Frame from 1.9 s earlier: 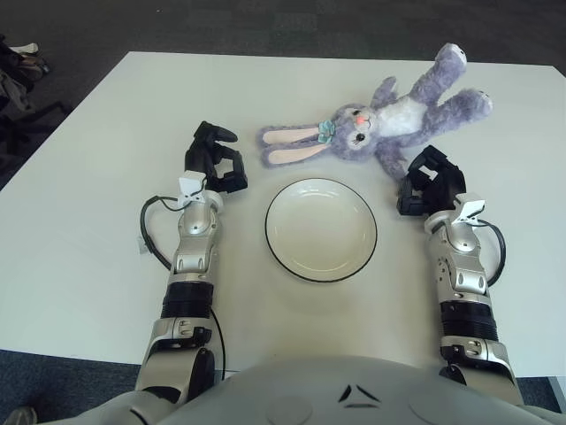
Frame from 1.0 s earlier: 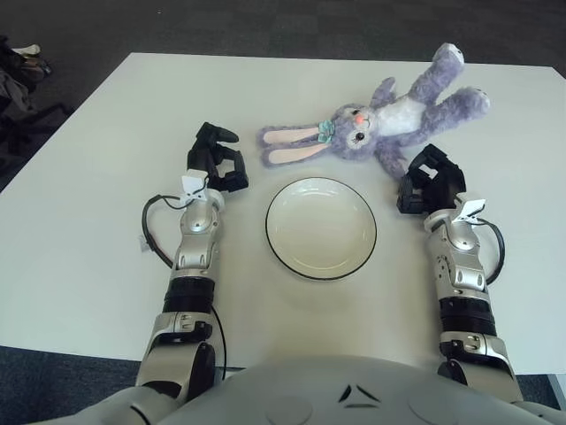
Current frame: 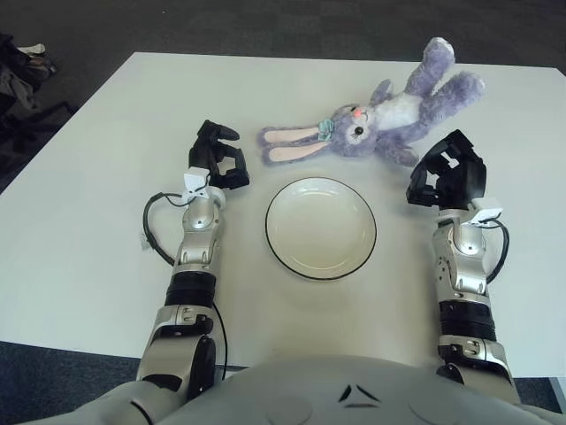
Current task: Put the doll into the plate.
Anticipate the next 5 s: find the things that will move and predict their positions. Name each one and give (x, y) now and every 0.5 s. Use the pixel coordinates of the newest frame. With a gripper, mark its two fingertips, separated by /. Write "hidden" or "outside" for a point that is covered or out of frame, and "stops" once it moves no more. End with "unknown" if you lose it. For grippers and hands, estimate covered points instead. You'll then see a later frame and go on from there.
right gripper: (419, 166)/(412, 174) (425, 163)/(414, 171) (431, 160)/(417, 167) (435, 156)/(423, 158) (437, 151)/(436, 140) (439, 146)/(449, 123) (437, 144)/(460, 103) (431, 147)/(468, 83) (433, 153)/(465, 79) (434, 144)/(456, 64) (429, 145)/(446, 68)

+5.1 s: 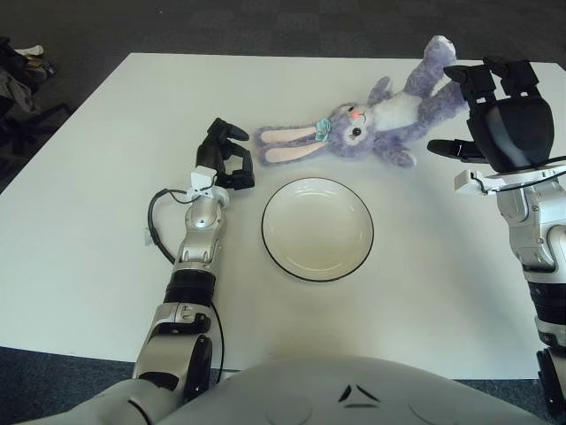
right gripper: (428, 145)/(444, 70) (419, 149)/(431, 78) (413, 155)/(418, 85) (406, 157)/(406, 88) (399, 149)/(392, 78) (391, 149)/(380, 79) (385, 144)/(376, 75) (380, 138)/(372, 71) (375, 137)/(366, 75) (369, 143)/(359, 88) (366, 148)/(354, 100)

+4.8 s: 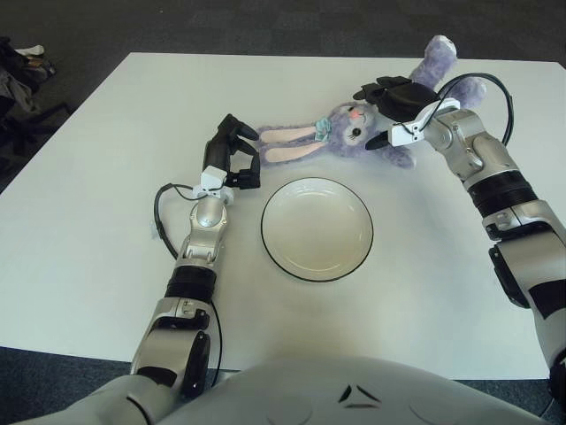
left gripper: (256, 153)/(258, 137) (256, 152)/(256, 136) (255, 152)/(256, 136) (252, 150)/(253, 132) (251, 148)/(252, 129) stops
right gripper: (366, 146)/(354, 97) (366, 150)/(355, 104) (365, 152)/(352, 109) (364, 153)/(354, 109) (364, 154)/(355, 109) (363, 154)/(357, 108) (362, 154)/(360, 107) (363, 153)/(363, 105) (364, 151)/(366, 104) stops

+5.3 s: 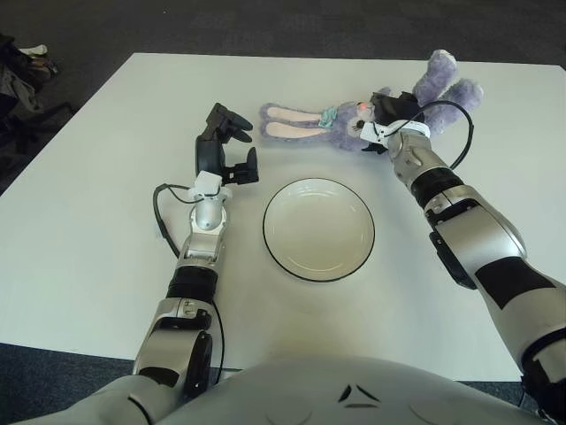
purple plush rabbit doll: (386, 116) (387, 116) (391, 113) (396, 106) (390, 101) (382, 103) (361, 117) (336, 138) (317, 161) (303, 184) (289, 206)
white plate with dark rim: (319, 229) (319, 229) (319, 229) (319, 229) (319, 229) (319, 229) (319, 229) (319, 229) (319, 234) (319, 241) (318, 248)
left gripper: (254, 147)/(252, 127) (255, 148)/(253, 128) (255, 148)/(254, 128) (253, 149)/(251, 129) (251, 149)/(248, 129) (245, 150)/(239, 132) (239, 147)/(232, 135) (238, 145)/(231, 134) (238, 145)/(232, 134) stops
right gripper: (363, 149)/(369, 103) (363, 149)/(370, 103) (368, 148)/(375, 99) (380, 140)/(382, 87) (379, 136)/(369, 81) (378, 138)/(363, 76) (375, 145)/(351, 82) (367, 159)/(334, 98) (360, 174)/(319, 115) (354, 188)/(307, 132) (349, 203)/(294, 149)

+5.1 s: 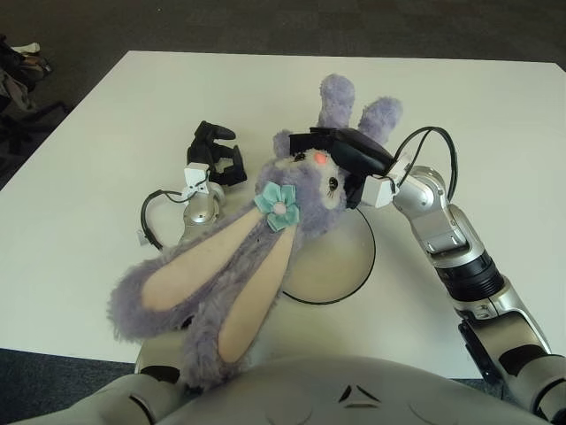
purple plush rabbit doll: (286, 211) (286, 216) (289, 216) (292, 209) (293, 195) (290, 192) (288, 194) (290, 194) (294, 196) (295, 201) (295, 210)
right gripper: (348, 205)/(291, 152) (350, 209)/(291, 158) (352, 210)/(293, 160) (352, 203)/(295, 152) (353, 191)/(298, 136) (354, 189)/(300, 128) (356, 190)/(303, 125) (362, 193)/(307, 124) (367, 195)/(310, 125) (372, 198)/(312, 129) (375, 202)/(311, 135)

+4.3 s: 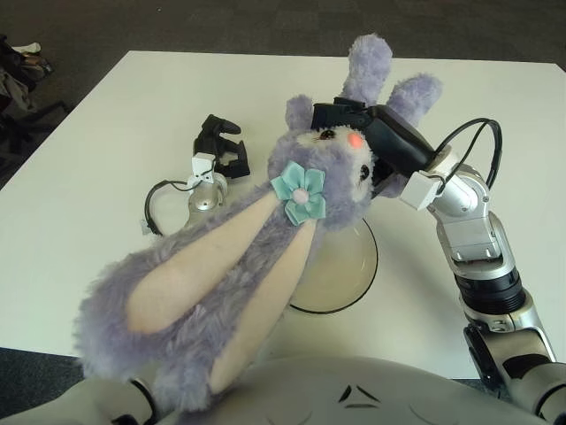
purple plush rabbit doll: (295, 197) (295, 207) (295, 216) (300, 212) (302, 208) (296, 215) (285, 232) (274, 250) (271, 252) stops
right gripper: (371, 196)/(312, 127) (374, 200)/(311, 133) (377, 205)/(311, 139) (380, 206)/(314, 141) (379, 205)/(315, 142) (374, 210)/(313, 145) (367, 219)/(307, 154) (360, 228)/(302, 163) (361, 225)/(301, 160) stops

